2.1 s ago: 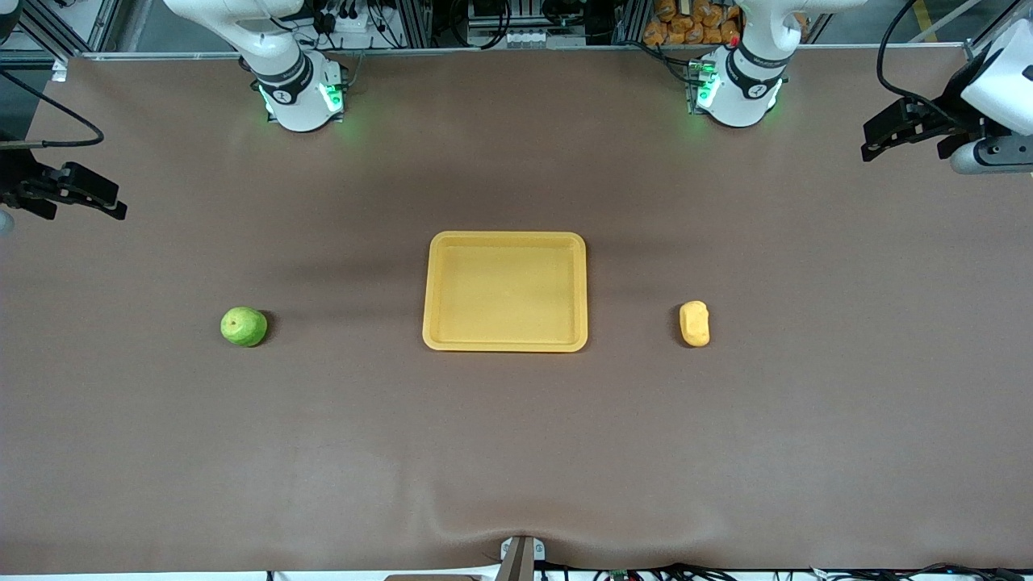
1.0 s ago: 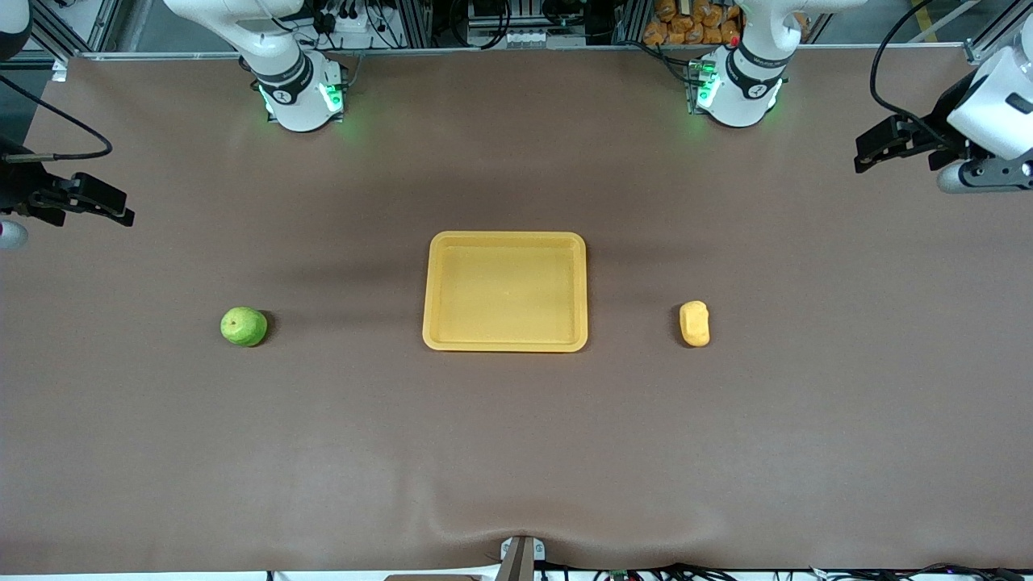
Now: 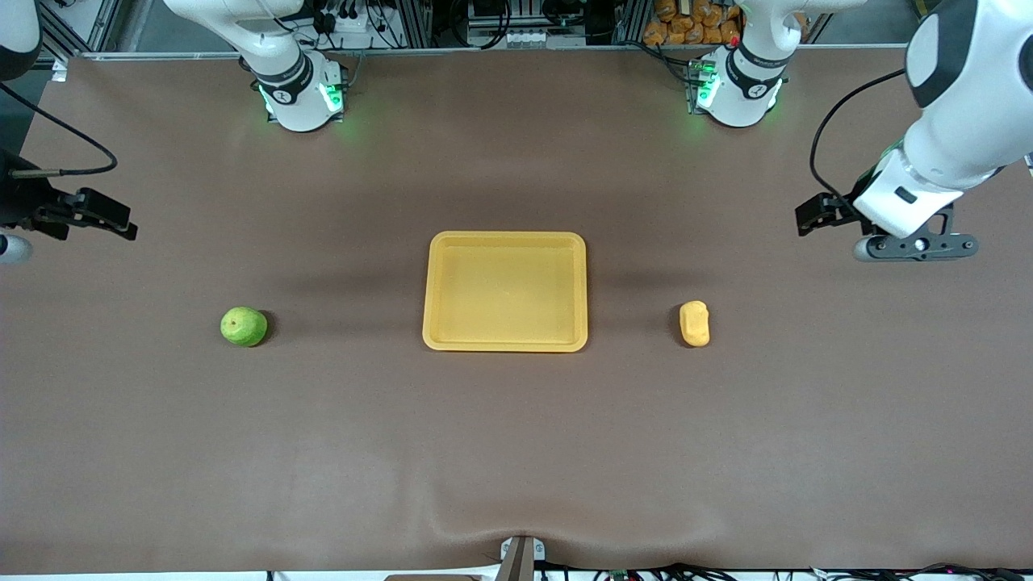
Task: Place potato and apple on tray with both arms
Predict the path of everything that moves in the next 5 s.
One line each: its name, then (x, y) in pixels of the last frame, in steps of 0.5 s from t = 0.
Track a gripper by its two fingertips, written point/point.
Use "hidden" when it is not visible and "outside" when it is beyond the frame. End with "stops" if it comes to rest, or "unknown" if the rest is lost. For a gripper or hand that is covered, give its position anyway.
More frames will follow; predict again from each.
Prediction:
robot's left gripper: (809, 234)/(868, 232) (778, 255)/(834, 255) (746, 278)/(798, 277) (718, 304)/(767, 301) (703, 319)/(748, 316) (692, 326)/(733, 324) (684, 329)/(721, 327) (683, 330)/(716, 328) (686, 330)/(710, 329) (682, 329)/(703, 329) (679, 330)/(701, 332)
robot's right gripper: (70, 233)/(133, 233) (73, 247)/(136, 247) (89, 257)/(149, 257) (101, 265)/(160, 264) (106, 274)/(164, 274) (116, 290)/(173, 290) (136, 301)/(191, 300) (158, 306)/(209, 306) (162, 307)/(213, 307) (159, 287)/(207, 289) (179, 292)/(224, 295)

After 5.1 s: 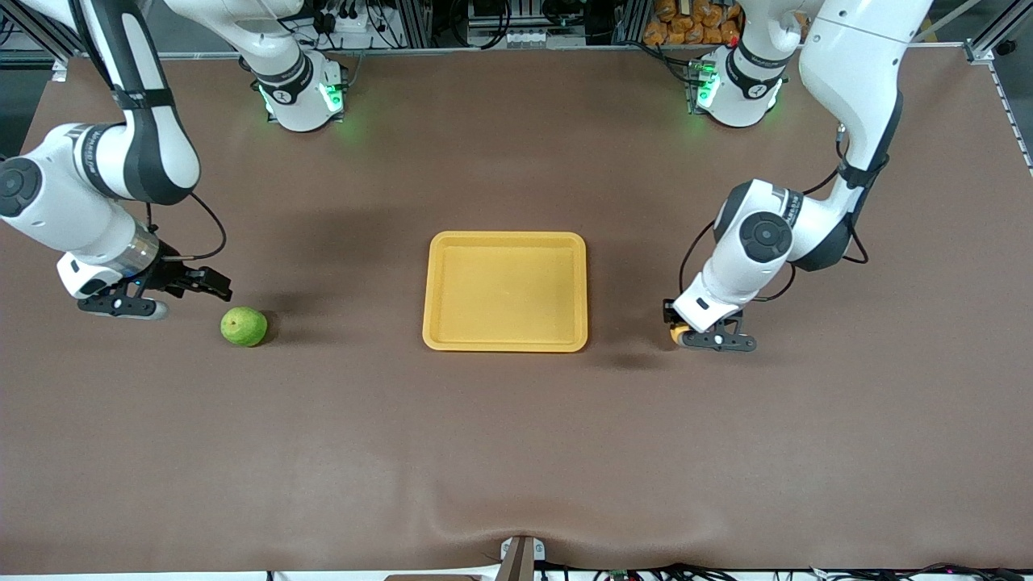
green apple: (244, 326) (244, 326) (244, 326) (244, 326) (244, 326) (244, 326) (291, 323) (346, 319) (400, 315) (438, 302) (451, 292)
yellow potato: (683, 321) (647, 310) hidden hidden hidden hidden hidden hidden (562, 297) stops
robot's left gripper: (677, 329)/(699, 331) (646, 319)/(669, 323) (603, 307)/(627, 310) (564, 294)/(587, 296) (549, 290)/(571, 291) (547, 295)/(568, 295) (550, 299)/(571, 299) (549, 300)/(575, 300) (544, 311)/(588, 308) (577, 312)/(626, 304) (628, 309)/(681, 298)
robot's right gripper: (182, 293)/(226, 296) (210, 301)/(253, 303) (203, 308)/(244, 312) (204, 318)/(244, 324) (214, 318)/(253, 324) (225, 321)/(256, 326) (216, 333)/(249, 337) (304, 336)/(340, 339) (386, 310)/(422, 312) (418, 299)/(453, 299) (435, 287)/(470, 287)

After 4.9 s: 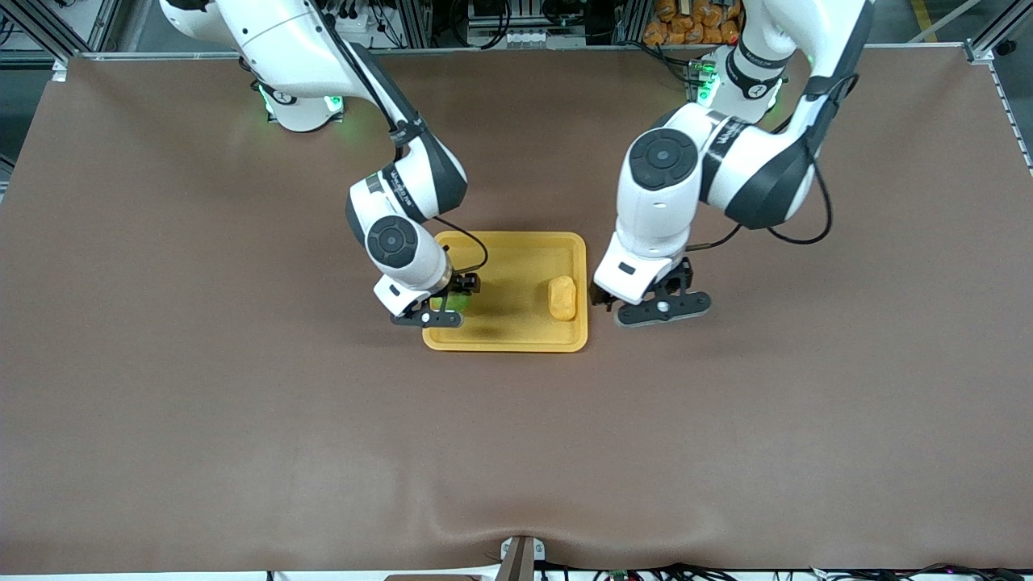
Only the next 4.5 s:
robot's left gripper: (614, 309)/(666, 299) (643, 302)/(698, 290) (695, 288)/(754, 278) (768, 271)/(831, 262) (810, 247)/(877, 241) (837, 221)/(906, 214) (854, 204)/(926, 197) (857, 170)/(929, 164) (865, 159)/(938, 154) (860, 164)/(933, 160)
robot's right gripper: (432, 289)/(467, 289) (434, 287)/(468, 288) (423, 284)/(465, 285) (316, 304)/(362, 310) (178, 295)/(225, 298) (87, 243)/(142, 247) (65, 211)/(123, 217) (52, 197)/(111, 203) (54, 211)/(112, 217) (72, 224)/(130, 228)

